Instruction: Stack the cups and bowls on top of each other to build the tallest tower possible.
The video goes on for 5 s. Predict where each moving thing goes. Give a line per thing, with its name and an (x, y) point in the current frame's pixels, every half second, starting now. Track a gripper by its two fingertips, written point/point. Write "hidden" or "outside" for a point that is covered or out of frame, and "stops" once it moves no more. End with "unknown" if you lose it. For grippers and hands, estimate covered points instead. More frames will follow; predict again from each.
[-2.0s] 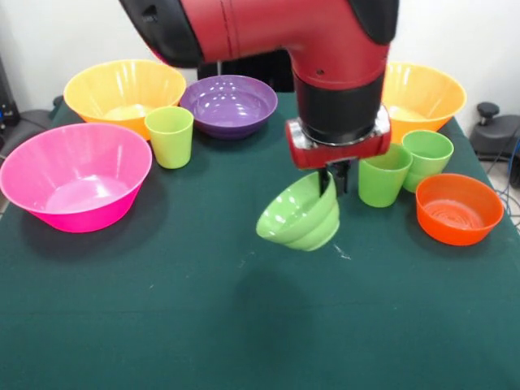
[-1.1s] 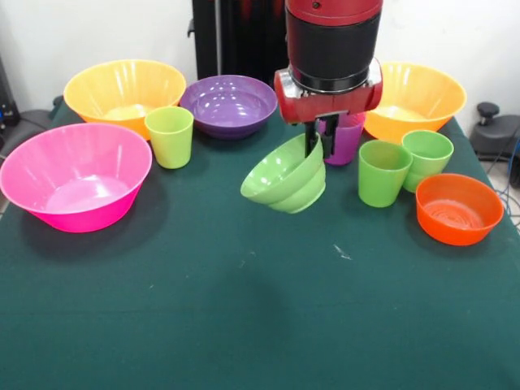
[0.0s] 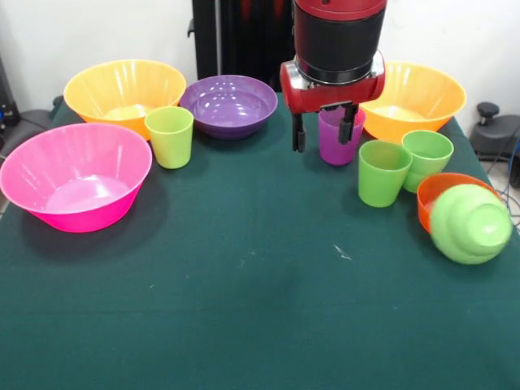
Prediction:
green ribbed bowl: (470, 224) (492, 219) stops
gripper: (340, 144)/(307, 150) (339, 142)/(307, 148) (353, 133)/(321, 139) (397, 127)/(368, 134) (430, 127)/(402, 134) (426, 142)/(397, 148) (425, 147)/(397, 153) (465, 125)/(435, 130) (500, 109)/(470, 113) (488, 116)/(457, 118) (482, 128)/(452, 131)

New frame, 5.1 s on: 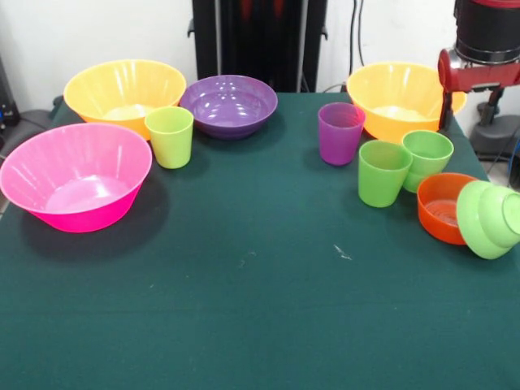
green ribbed bowl: (492, 219) (492, 219) (492, 219) (492, 219) (492, 219) (492, 219) (492, 219) (492, 219) (492, 219) (493, 219) (505, 220)
gripper: (483, 128)/(452, 131) (492, 122)/(461, 124) (503, 124)/(470, 126) (509, 129)/(475, 131) (487, 151)/(454, 152) (464, 166)/(433, 167) (462, 168)/(432, 168) (471, 164)/(439, 165) (485, 156)/(452, 157) (487, 165)/(454, 166) (493, 188)/(462, 189)

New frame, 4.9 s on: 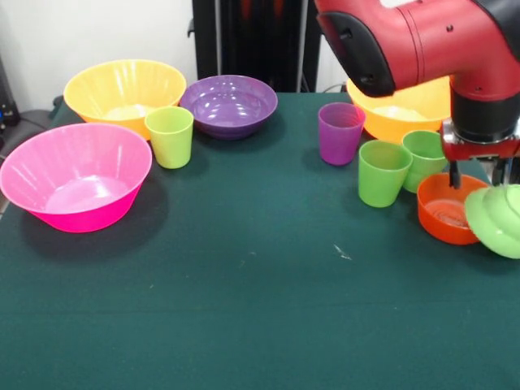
small orange bowl: (460, 208) (460, 208) (460, 208) (460, 208) (460, 208) (460, 208) (458, 208) (444, 212) (420, 221) stops
smooth green cup: (383, 173) (383, 173) (383, 173) (383, 173) (383, 173) (383, 173) (383, 173) (381, 173) (373, 175) stops
gripper: (491, 184)/(459, 185) (501, 190)/(471, 192) (509, 187)/(478, 189) (514, 192)/(483, 194) (518, 200)/(487, 203) (517, 202)/(485, 204) (513, 204)/(482, 206) (491, 210)/(461, 212) (458, 219)/(429, 220) (453, 220)/(424, 221) (455, 222)/(426, 224)

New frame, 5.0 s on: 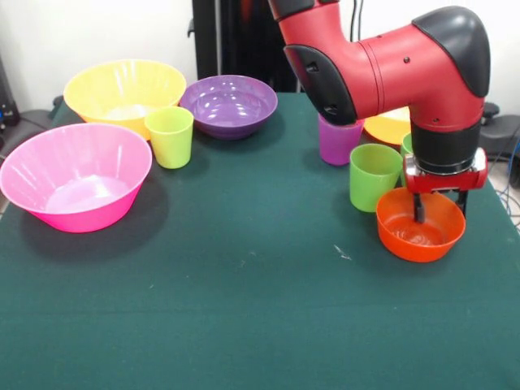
small orange bowl: (420, 224) (419, 228) (415, 232) (388, 239) (381, 241) (381, 241) (375, 241) (353, 236) (360, 242) stops
gripper: (455, 223)/(426, 224) (458, 227)/(428, 229) (456, 235)/(426, 236) (435, 246)/(404, 247) (427, 255)/(396, 256) (436, 255)/(405, 257) (423, 259)/(391, 261) (401, 247)/(370, 251) (396, 236)/(364, 240) (390, 235)/(358, 240) (397, 235)/(366, 240)

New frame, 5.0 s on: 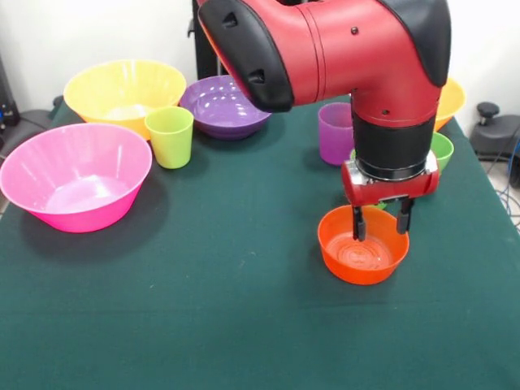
small orange bowl: (363, 245) (363, 245) (365, 245) (365, 245) (364, 248) (357, 254) (357, 260) (356, 263) (350, 277) (335, 288) (326, 292)
gripper: (397, 235)/(366, 240) (389, 240)/(359, 245) (379, 243)/(350, 248) (379, 244)/(351, 249) (378, 243)/(350, 251) (367, 247)/(340, 257) (366, 250)/(340, 262) (364, 251)/(339, 266) (357, 265)/(332, 280) (335, 280)/(311, 298) (316, 278)/(291, 296)

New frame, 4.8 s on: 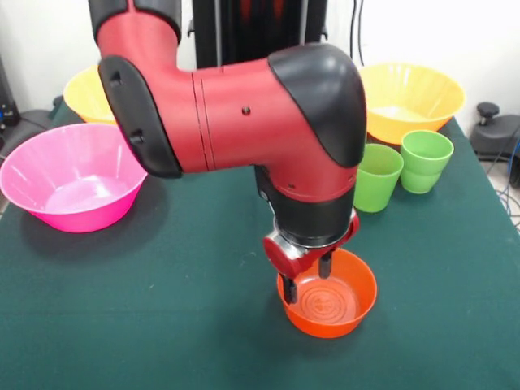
small orange bowl: (327, 292) (324, 293) (324, 293) (324, 293) (327, 292) (330, 284) (331, 287) (324, 281) (316, 271) (309, 259) (292, 256)
gripper: (321, 279)/(297, 297) (304, 271)/(277, 289) (286, 261)/(256, 278) (289, 263)/(261, 280) (303, 277)/(278, 295) (302, 281)/(278, 298) (303, 281)/(279, 298) (301, 280)/(277, 297) (284, 269)/(260, 285) (272, 275)/(272, 275) (255, 271)/(255, 271)

